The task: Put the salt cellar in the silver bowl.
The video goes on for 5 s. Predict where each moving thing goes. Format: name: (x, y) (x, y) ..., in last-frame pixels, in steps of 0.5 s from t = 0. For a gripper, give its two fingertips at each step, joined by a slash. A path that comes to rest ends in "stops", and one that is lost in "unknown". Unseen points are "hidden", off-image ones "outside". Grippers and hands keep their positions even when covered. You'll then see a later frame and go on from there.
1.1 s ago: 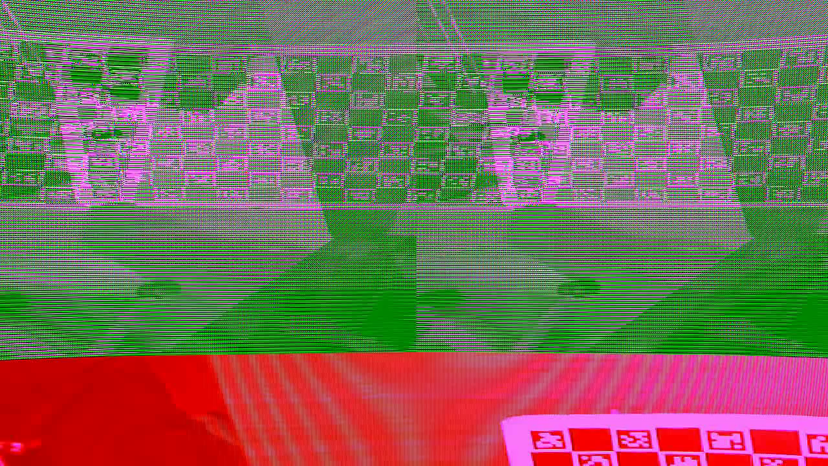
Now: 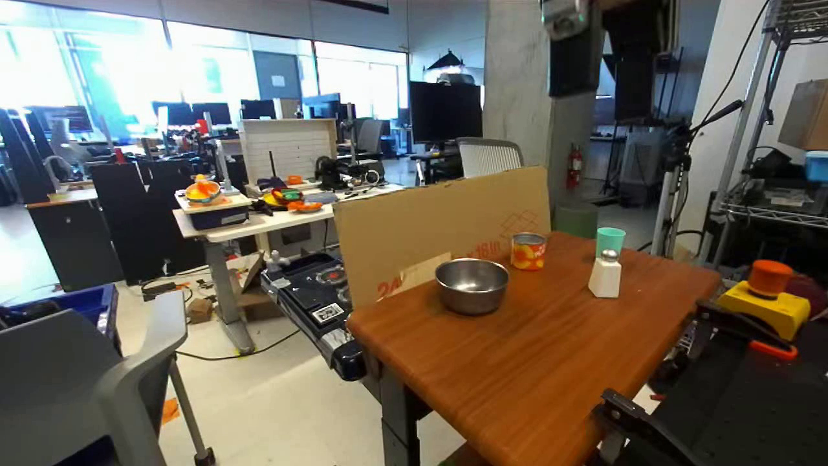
white salt cellar with metal cap: (604, 276) (604, 276) (604, 276) (604, 276) (604, 276) (604, 276) (598, 275) (575, 264) (523, 222) (475, 204) (454, 231)
gripper: (635, 115)/(583, 93) (639, 124)/(583, 113) (664, 150)/(602, 152) (662, 204)/(598, 205) (657, 238)/(596, 242) (643, 252)/(587, 259) (612, 273)/(579, 280) (591, 269)/(571, 274) (528, 218)/(505, 222) (482, 207)/(462, 212) (463, 235)/(444, 240)

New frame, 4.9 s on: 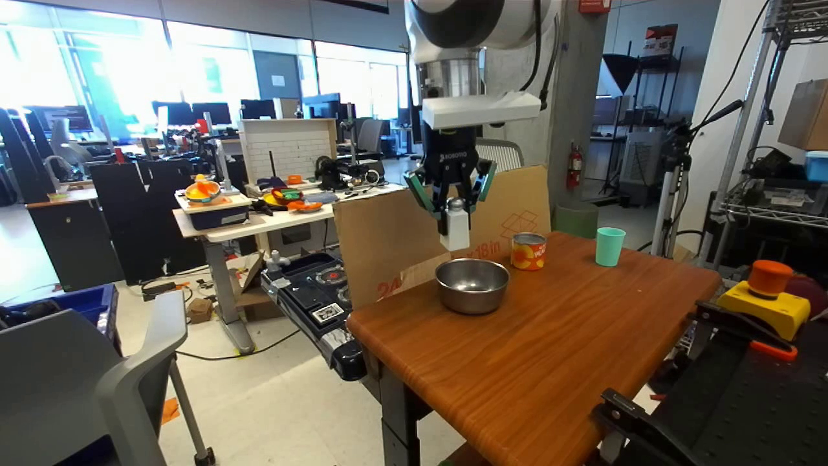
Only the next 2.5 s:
white salt cellar with metal cap: (454, 227) (454, 257) (459, 271) (459, 279) (449, 281) (446, 281)
silver bowl: (471, 285) (471, 285) (471, 285) (468, 285) (458, 286) (454, 287)
gripper: (464, 231)/(445, 236) (464, 257)/(445, 263) (467, 272)/(448, 278) (473, 279)/(450, 288) (478, 264)/(430, 283) (496, 224)/(446, 241)

